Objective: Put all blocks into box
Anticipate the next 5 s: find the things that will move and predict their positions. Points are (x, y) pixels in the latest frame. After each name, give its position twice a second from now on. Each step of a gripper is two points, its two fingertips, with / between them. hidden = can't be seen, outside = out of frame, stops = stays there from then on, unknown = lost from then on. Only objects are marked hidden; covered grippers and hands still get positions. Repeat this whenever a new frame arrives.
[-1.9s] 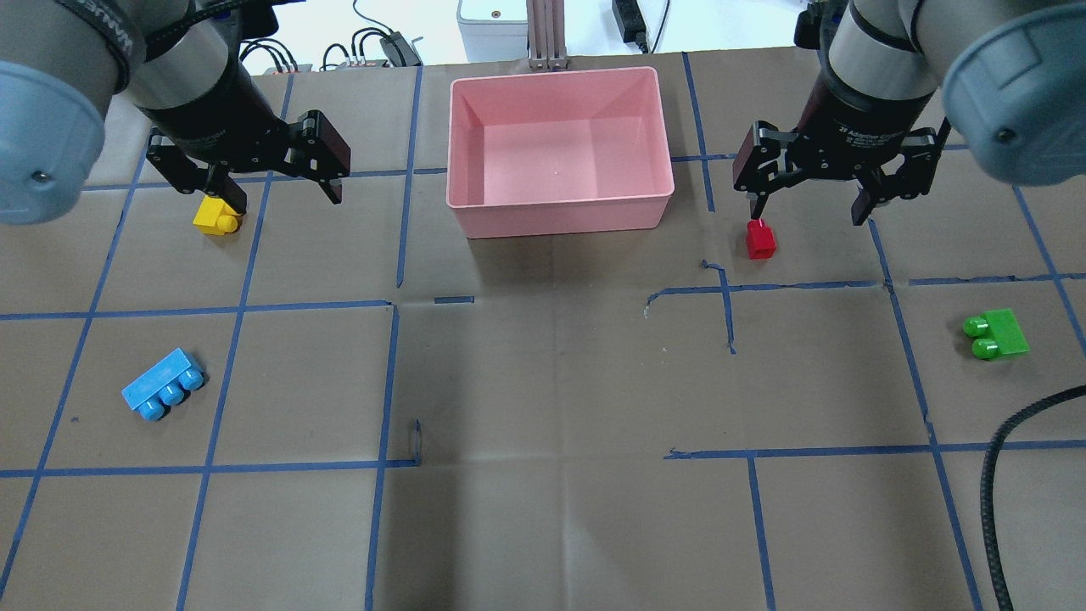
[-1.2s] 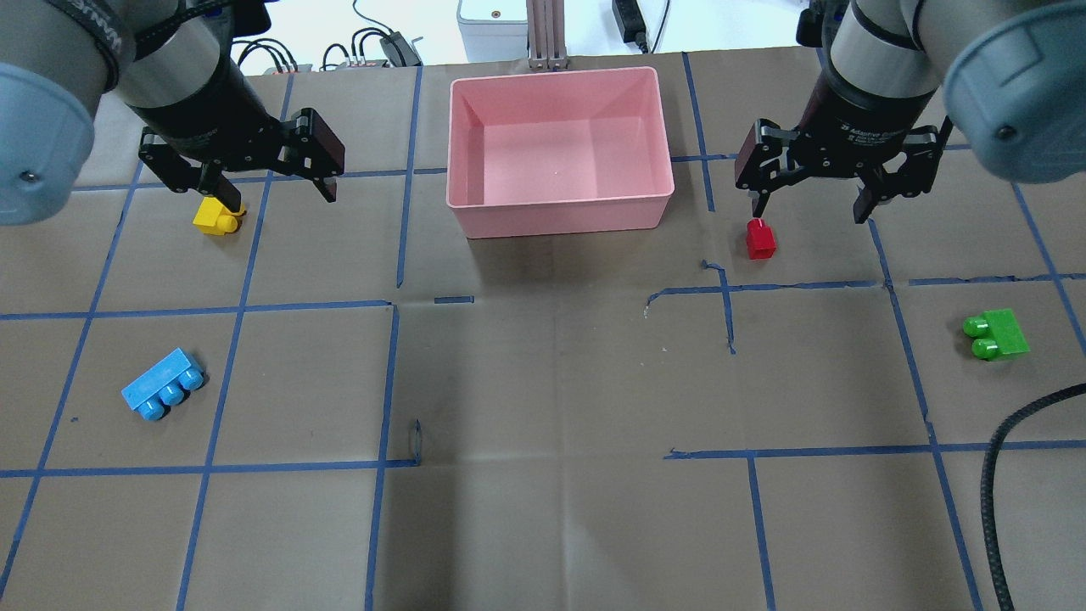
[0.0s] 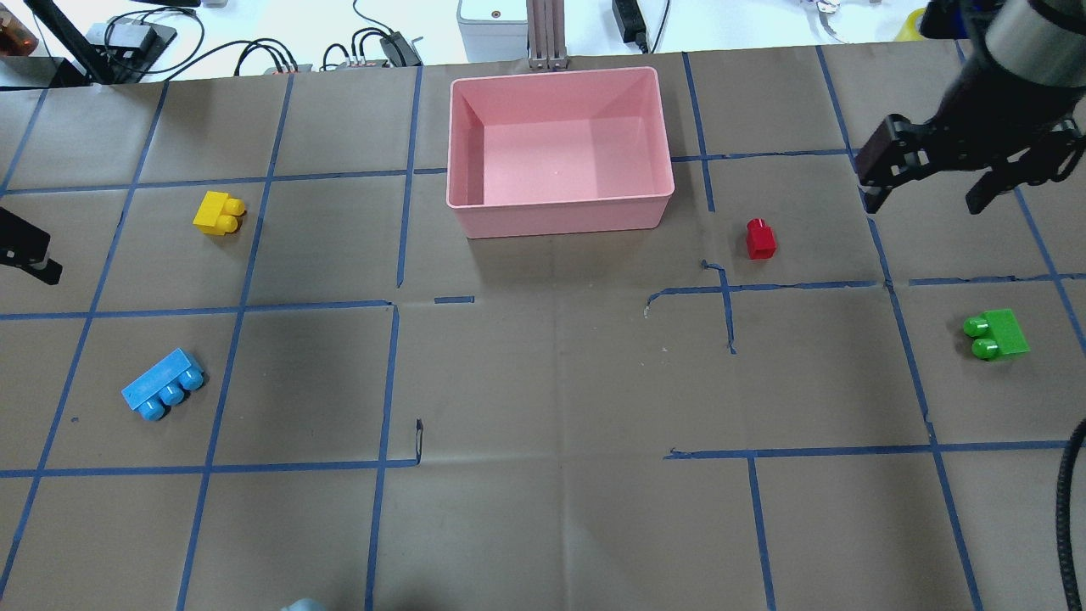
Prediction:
green block: (996, 334) (996, 334) (996, 334) (996, 334) (996, 334) (996, 334) (996, 334) (1006, 328) (1014, 289) (918, 201) (717, 134)
blue block: (163, 384) (163, 384) (163, 384) (163, 384) (163, 384) (163, 384) (163, 384) (163, 384) (163, 384) (154, 376) (112, 340)
robot's left gripper: outside/(63, 276) outside/(23, 333) outside/(21, 364) (56, 327)/(66, 385) (106, 333)/(120, 388) (135, 330)/(152, 378) (160, 342)/(181, 387) (170, 350)/(190, 394) (174, 354)/(193, 396) (176, 360)/(190, 388) (136, 326)/(156, 353)
robot's right gripper: (871, 208)/(965, 209) (981, 234)/(1071, 238) (975, 291)/(1056, 293) (984, 315)/(1055, 310) (982, 330)/(1048, 327) (973, 338)/(1037, 336) (970, 340)/(1031, 338) (978, 339)/(1020, 337) (992, 304)/(1038, 301) (916, 209)/(963, 202) (674, 135)/(715, 130)

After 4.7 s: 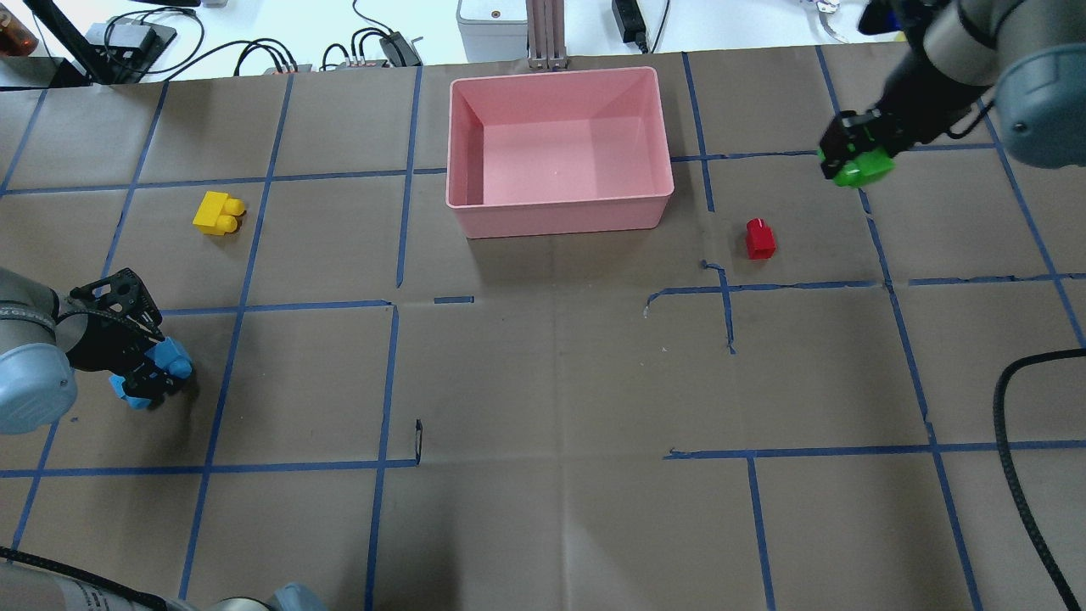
green block: (859, 160) (626, 117) (557, 101) (552, 136) (553, 175) (553, 182) (554, 182) (559, 182) stops
blue block: (149, 372) (87, 320) (16, 240) (88, 189) (172, 141) (317, 108) (461, 85) (478, 131) (494, 177) stops
red block: (760, 239) (760, 239) (760, 239) (760, 239) (760, 239) (760, 239) (760, 239) (760, 239) (760, 239) (767, 235) (773, 209)
robot's left gripper: (167, 353)/(183, 381) (104, 302)/(127, 328) (18, 233)/(53, 248) (45, 196)/(88, 201) (158, 142)/(203, 141) (320, 67)/(364, 64) (449, 81)/(491, 77) (490, 126)/(528, 123) (490, 136)/(541, 130) (468, 89)/(530, 81) (358, 47)/(429, 37)
robot's right gripper: (827, 171)/(872, 163) (594, 120)/(634, 117) (529, 105)/(566, 103) (521, 97)/(576, 92) (589, 109)/(648, 103) (733, 155)/(799, 147) (739, 199)/(798, 194) (735, 219)/(790, 215) (737, 238)/(789, 235) (754, 244)/(777, 242) (766, 218)/(789, 216)

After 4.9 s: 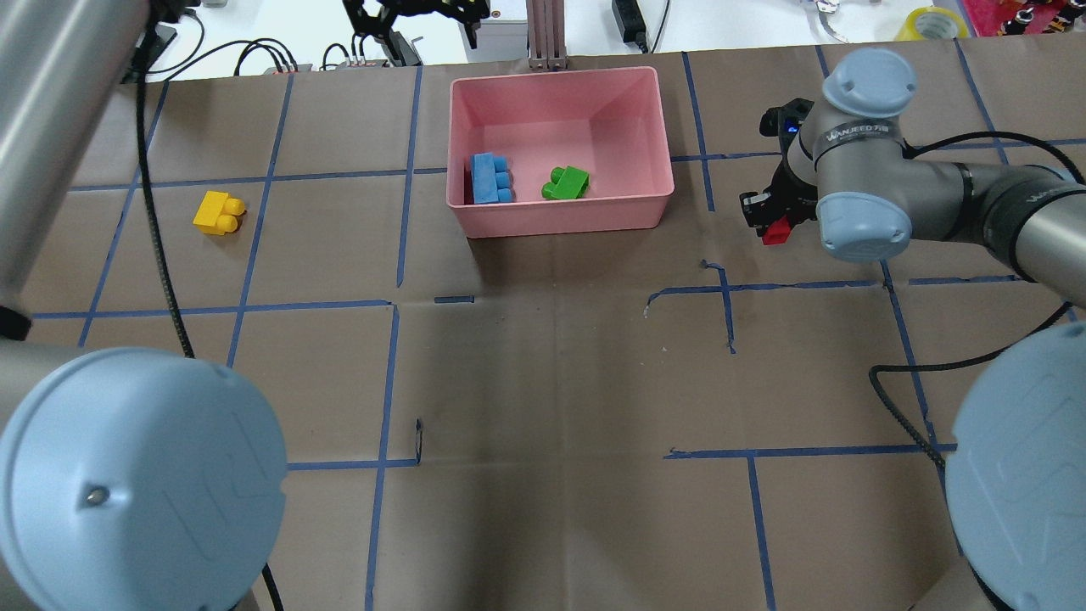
red block: (776, 226) (766, 161) (636, 93) (571, 87) (583, 109) (602, 132) stops
yellow block: (217, 214) (217, 214) (217, 214) (217, 214) (217, 214) (217, 214) (217, 214) (220, 210) (186, 166) (221, 118) (302, 77)
robot's left gripper: (397, 55)/(466, 44) (241, 62)/(312, 57) (145, 101)/(209, 103) (139, 145)/(193, 148) (183, 178)/(231, 184) (207, 202)/(251, 209) (206, 216)/(250, 223) (214, 217)/(244, 223) (185, 177)/(216, 184) (139, 112)/(176, 118) (246, 75)/(289, 74)
robot's right gripper: (762, 230)/(784, 228) (750, 166)/(775, 164) (617, 90)/(640, 88) (549, 86)/(571, 85) (535, 91)/(589, 88) (585, 98)/(648, 97) (675, 156)/(757, 148) (712, 252)/(806, 242) (720, 277)/(816, 268) (724, 282)/(819, 272) (748, 273)/(844, 268)

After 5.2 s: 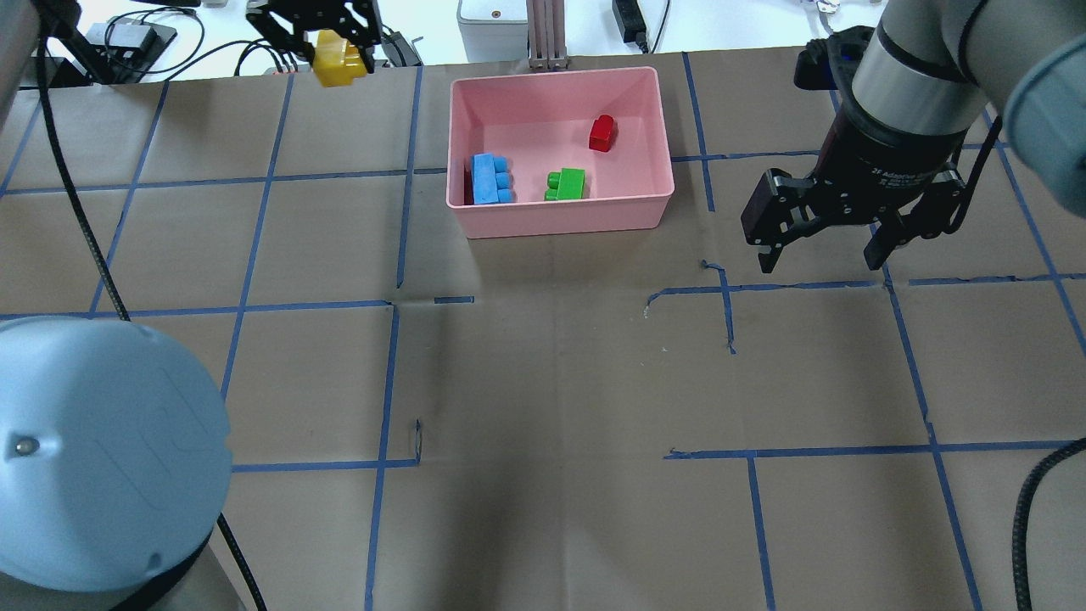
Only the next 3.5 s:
yellow block: (338, 59) (476, 85) (508, 124) (534, 150) (524, 146) stops
robot's left gripper: (323, 72)/(368, 67) (463, 96)/(505, 88) (493, 132)/(531, 126) (482, 127)/(539, 117) (418, 103)/(486, 95) (304, 179)/(383, 173) (274, 217)/(356, 214) (261, 205)/(347, 201)

